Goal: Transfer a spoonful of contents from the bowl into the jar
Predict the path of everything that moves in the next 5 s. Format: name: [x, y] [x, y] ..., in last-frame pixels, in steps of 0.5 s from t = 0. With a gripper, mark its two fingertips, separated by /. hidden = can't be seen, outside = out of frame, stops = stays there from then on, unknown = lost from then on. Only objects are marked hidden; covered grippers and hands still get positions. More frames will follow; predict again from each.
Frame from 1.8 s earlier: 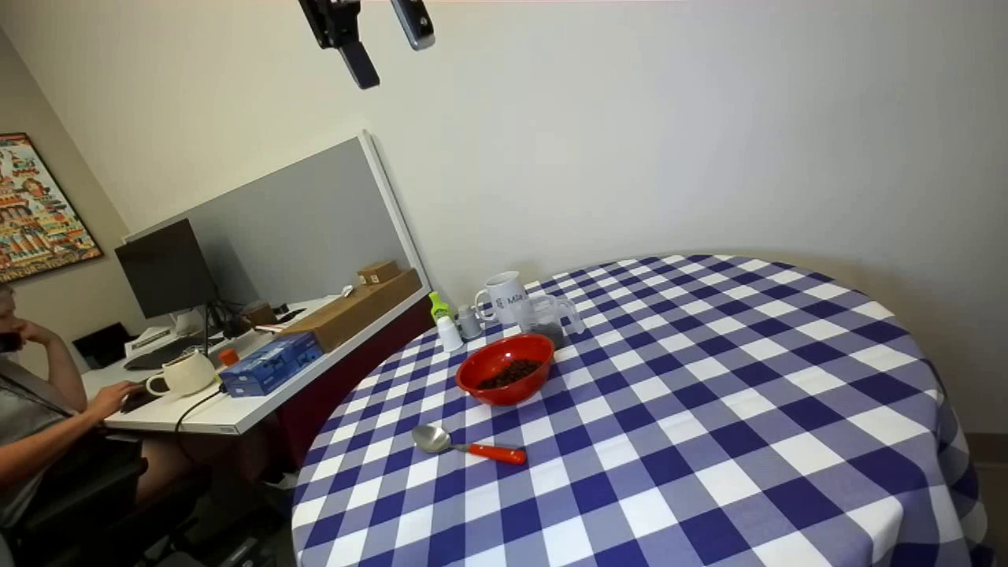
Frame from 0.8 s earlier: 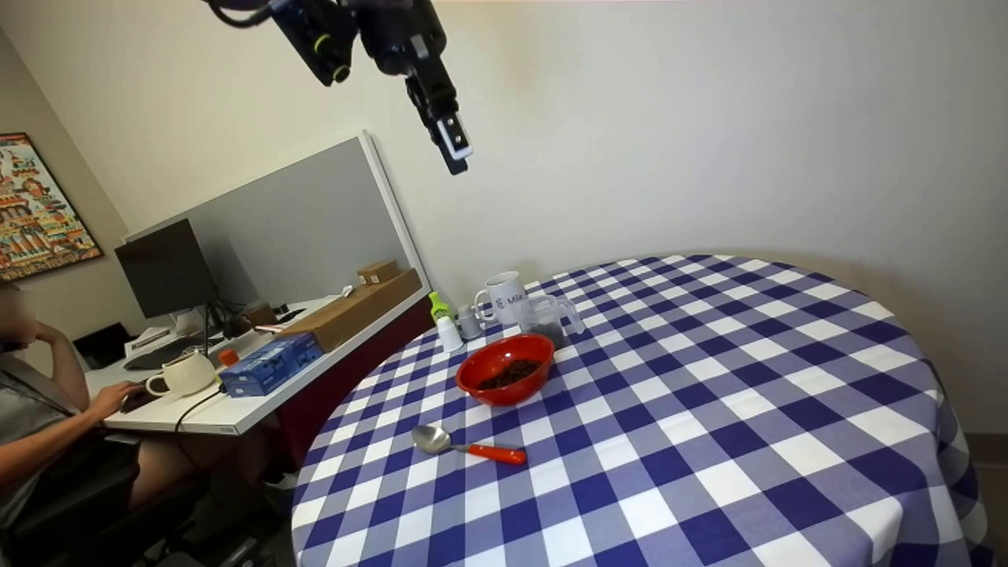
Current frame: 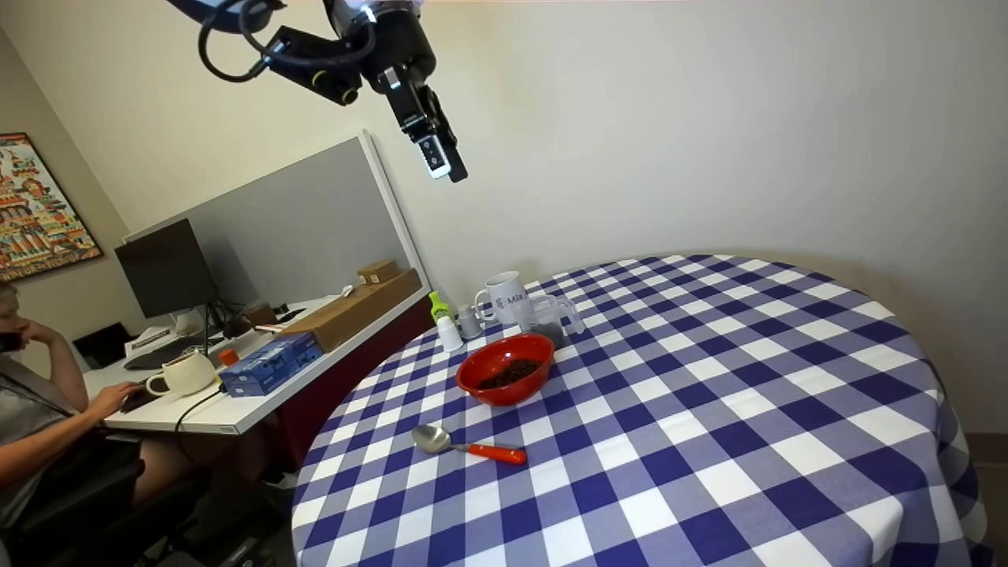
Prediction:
spoon with red handle: [468, 447] [468, 447] [468, 447] [468, 447] [468, 447] [468, 447] [468, 447] [468, 447] [470, 443] [474, 438] [464, 406]
gripper: [448, 175]/[463, 180] [430, 246]/[470, 228] [444, 314]/[493, 286] [473, 383]/[521, 348] [490, 424]/[535, 387] [482, 443]/[526, 405] [481, 463]/[523, 426] [485, 474]/[523, 440] [504, 463]/[517, 451] [507, 456]/[516, 448] [496, 434]/[504, 426]

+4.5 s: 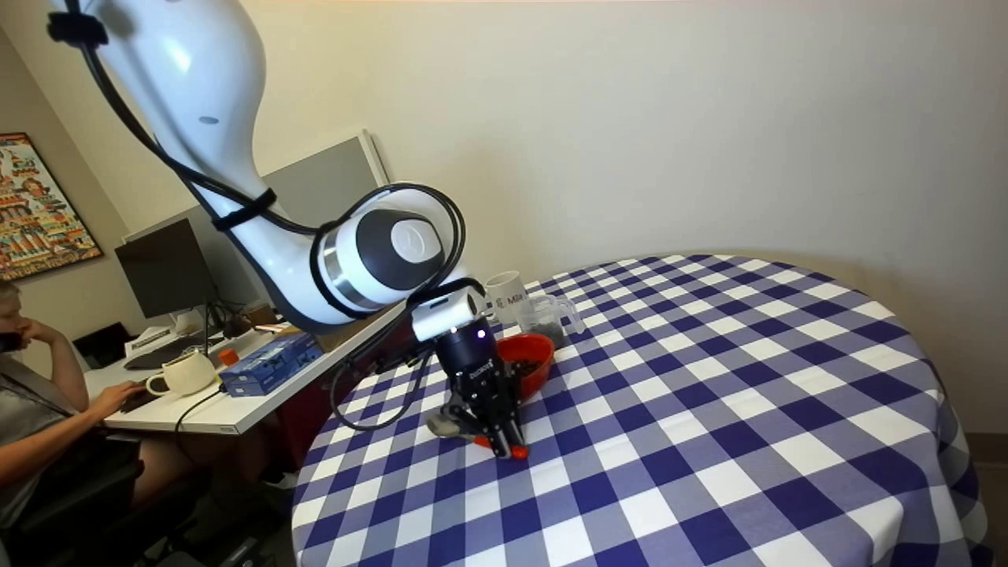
spoon with red handle: [474, 438] [463, 404] [452, 371] [463, 332] [513, 293] [530, 310] [539, 305] [540, 318] [540, 335] [543, 342] [541, 347]
gripper: [507, 456]/[516, 447] [494, 431]/[502, 423] [461, 396]/[469, 389] [507, 328]/[513, 321] [546, 270]/[550, 262] [551, 288]/[554, 280] [559, 272]/[561, 265] [559, 301]/[562, 293] [558, 313]/[559, 306] [562, 321]/[564, 314] [559, 325]/[561, 318]

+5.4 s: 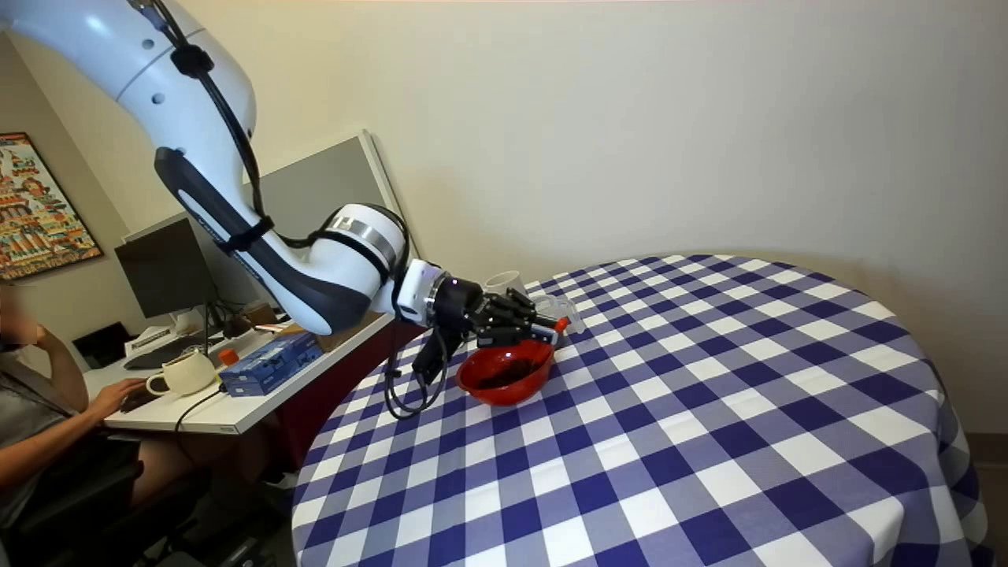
spoon with red handle: [537, 353] [531, 365] [526, 370] [516, 372] [508, 371] [512, 366] [515, 363] [516, 359] [518, 354] [517, 347] [519, 324]
gripper: [556, 335]/[559, 328] [555, 353]/[559, 345] [556, 356]/[560, 348] [547, 362]/[551, 354] [539, 362]/[544, 353] [545, 354]/[550, 346] [545, 347]/[550, 339] [548, 349]/[553, 340] [551, 343]/[556, 334] [549, 337]/[555, 329] [550, 315]/[555, 307]

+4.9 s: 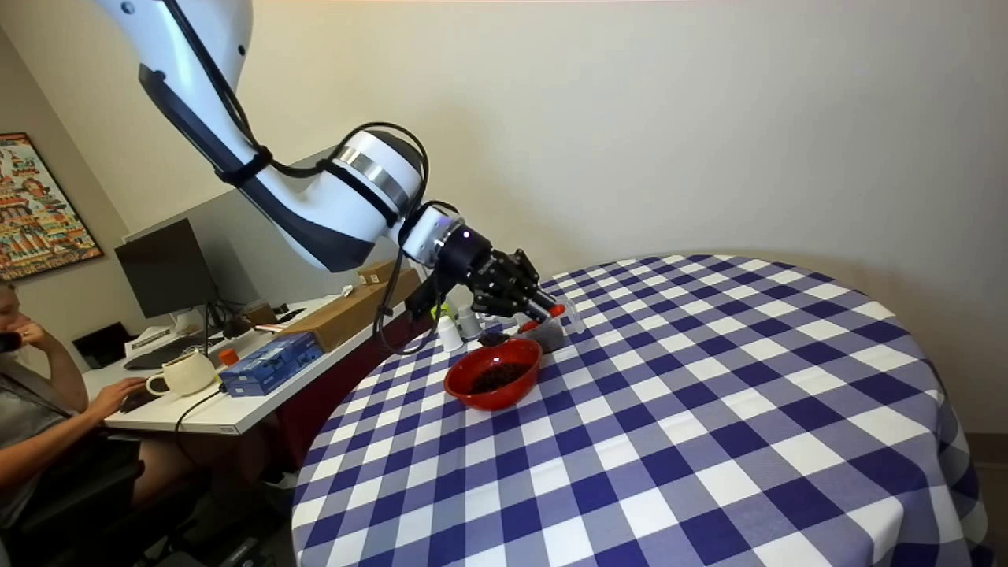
spoon with red handle: [518, 328] [521, 303] [533, 287] [546, 272] [550, 274] [554, 277] [556, 279] [560, 276] [560, 281] [558, 278] [558, 267]
gripper: [550, 319]/[555, 311] [552, 292]/[557, 284] [560, 270]/[565, 263] [576, 257]/[580, 251] [586, 258]/[590, 251] [585, 263]/[588, 256] [584, 266]/[588, 259] [588, 261]/[592, 254] [586, 267]/[588, 259] [583, 263]/[585, 256] [578, 240]/[579, 233]

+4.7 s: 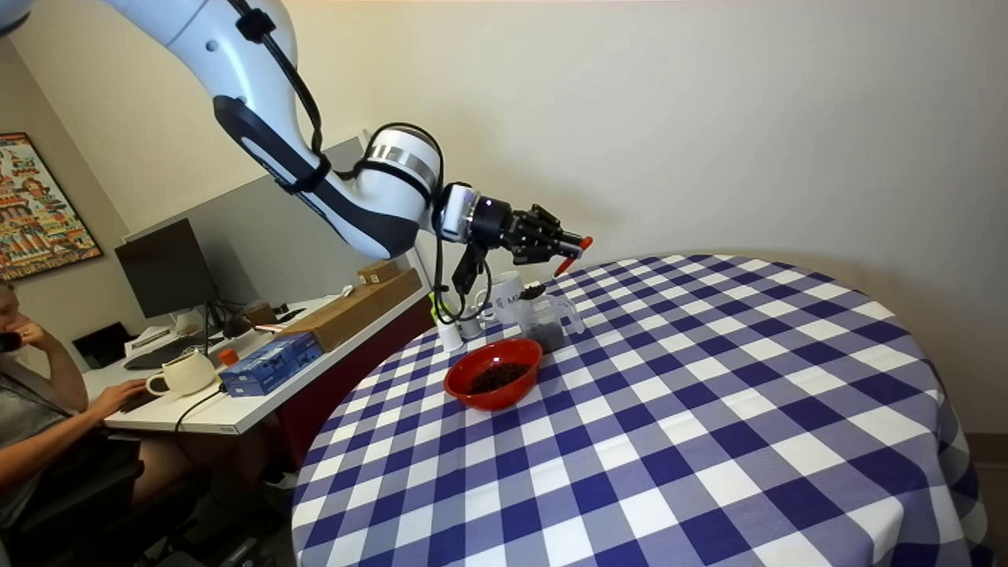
spoon with red handle: [558, 273] [558, 263] [559, 253] [559, 252] [557, 250] [556, 246] [556, 242] [556, 240] [556, 246] [549, 265] [511, 280]
gripper: [581, 253]/[583, 245] [576, 232]/[577, 225] [579, 227]/[579, 220] [582, 227]/[582, 219] [577, 220]/[577, 214] [575, 214]/[575, 208] [574, 210]/[573, 204] [570, 206]/[570, 200] [571, 219]/[570, 214] [580, 232]/[582, 224] [560, 236]/[563, 227]

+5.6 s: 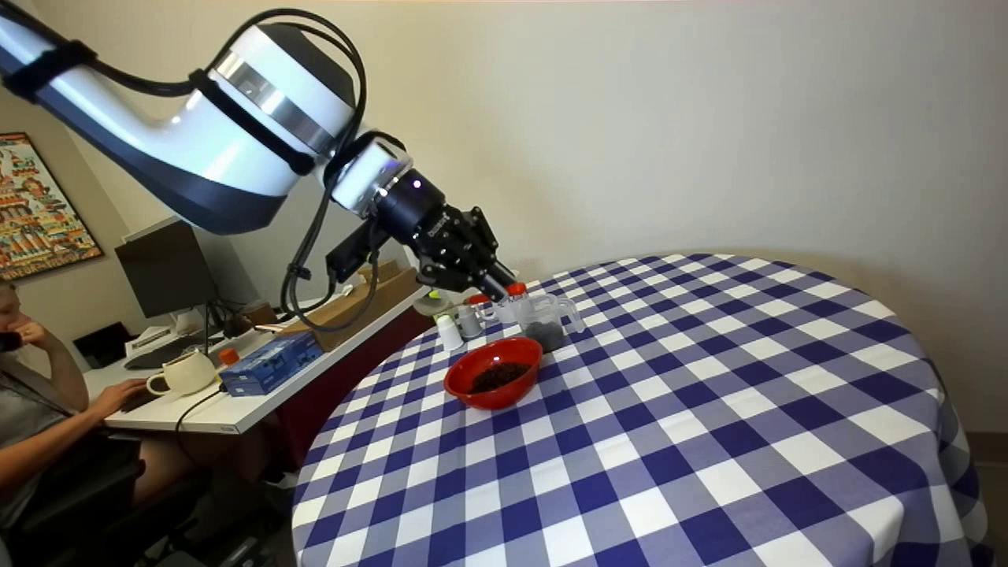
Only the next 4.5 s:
spoon with red handle: [466, 299] [445, 362] [453, 400] [468, 431] [480, 458] stops
gripper: [507, 297]/[512, 287] [483, 373]/[491, 362] [487, 417]/[494, 406] [509, 452]/[516, 441] [520, 475]/[528, 463] [515, 481]/[530, 455] [481, 454]/[509, 404] [474, 411]/[485, 364] [476, 370]/[467, 343] [484, 312]/[462, 300]

